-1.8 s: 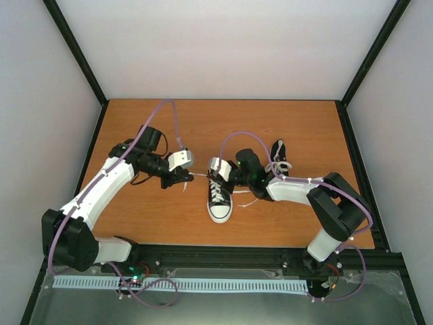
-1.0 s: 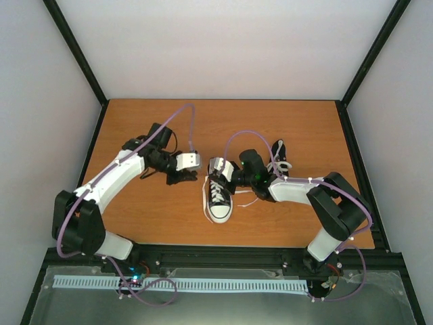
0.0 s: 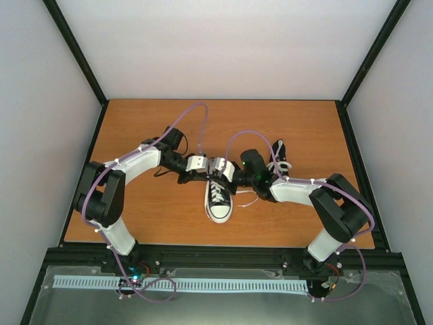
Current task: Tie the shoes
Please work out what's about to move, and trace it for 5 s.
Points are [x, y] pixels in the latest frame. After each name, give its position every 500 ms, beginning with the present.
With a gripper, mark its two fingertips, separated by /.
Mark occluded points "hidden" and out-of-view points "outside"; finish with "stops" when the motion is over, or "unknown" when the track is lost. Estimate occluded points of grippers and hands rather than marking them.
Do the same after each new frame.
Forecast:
robot's right gripper: [209, 178]/[209, 178] [215, 177]/[218, 169] [212, 183]/[218, 172] [209, 178]/[209, 178] [209, 181]/[210, 181] [209, 182]/[209, 182] [217, 183]/[223, 172] [240, 203]/[241, 189] [251, 210]/[248, 198] [255, 207]/[252, 200] [239, 182]/[239, 182]

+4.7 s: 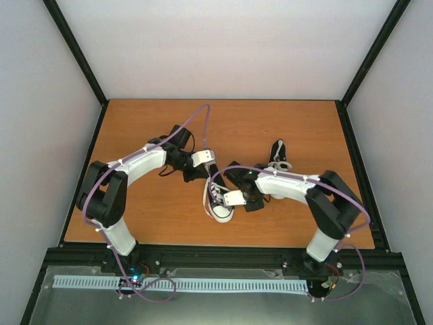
robot's left gripper: [208, 177]/[208, 177] [209, 177]/[209, 177] [207, 180]/[207, 180] [208, 180]/[208, 181] [208, 181]/[208, 181] [208, 180]/[208, 181] [208, 182]/[208, 182] [208, 181]/[208, 182] [208, 182]/[208, 182] [208, 182]/[208, 182] [197, 172]/[199, 183]
robot's right gripper: [250, 202]/[250, 201] [230, 165]/[230, 165] [200, 155]/[200, 155] [197, 161]/[201, 160] [205, 158]/[212, 156] [222, 159]/[228, 154] [215, 178]/[220, 170] [210, 188]/[213, 180] [206, 185]/[208, 180] [207, 184]/[207, 184] [208, 184]/[208, 184]

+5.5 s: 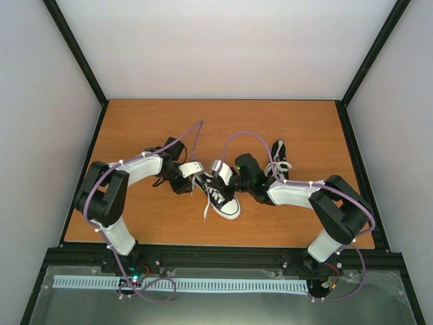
robot's left gripper: [187, 182]/[191, 191] [192, 183]/[192, 183] [200, 205]/[200, 205] [223, 209]/[223, 209] [204, 176]/[204, 185] [205, 173]/[205, 184] [174, 129]/[188, 153] [143, 135]/[168, 152] [156, 167]/[176, 184] [166, 157]/[186, 166] [160, 165]/[180, 167]
robot's right gripper: [208, 184]/[208, 184] [208, 183]/[209, 183] [211, 180]/[211, 180] [212, 178]/[212, 178] [209, 180]/[209, 180] [205, 185]/[209, 175] [223, 147]/[245, 127] [223, 157]/[238, 144] [206, 211]/[214, 201] [199, 208]/[204, 202] [208, 218]/[211, 212]

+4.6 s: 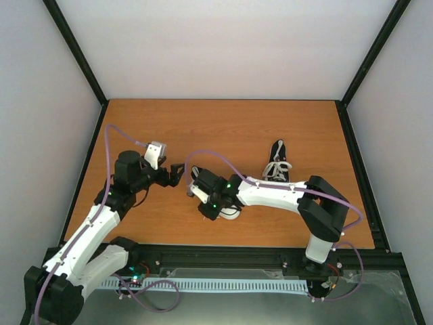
robot's left gripper: [165, 157]/[186, 165] [159, 166]/[180, 168] [162, 166]/[182, 170] [184, 178]/[193, 190] [206, 176]/[210, 192] [216, 178]/[217, 193] [215, 180]/[215, 194] [217, 184]/[217, 198] [219, 187]/[218, 196] stops
robot's right gripper: [202, 212]/[206, 207] [207, 218]/[210, 214] [207, 213]/[207, 212] [215, 207]/[215, 207] [223, 207]/[223, 207] [225, 201]/[225, 200] stops

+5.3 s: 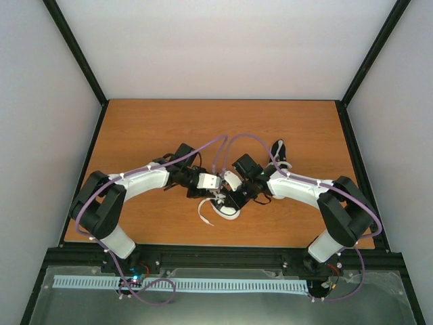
robot's left gripper: [216, 187]/[215, 197] [216, 190]/[216, 194] [214, 183]/[214, 183] [208, 183]/[208, 183] [205, 189]/[205, 189] [203, 192]/[203, 192] [202, 192]/[202, 192] [201, 195]/[199, 200] [208, 174]/[204, 199] [213, 178]/[212, 194] [213, 183]/[213, 187]
robot's right gripper: [225, 205]/[225, 205] [225, 205]/[225, 205] [225, 203]/[225, 203] [233, 194]/[233, 194] [241, 190]/[241, 190] [248, 203]/[248, 203] [253, 196]/[254, 196] [250, 195]/[250, 195] [248, 196]/[248, 196] stops

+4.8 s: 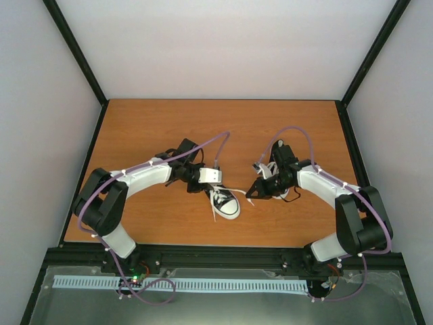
robot's right gripper: [247, 196]/[247, 196] [241, 193]/[247, 194] [221, 177]/[224, 176] [212, 181]/[214, 180] [211, 181]/[213, 181] [212, 182]/[212, 182] [212, 178]/[213, 178] [213, 184]/[215, 183] [212, 182]/[214, 181] stops

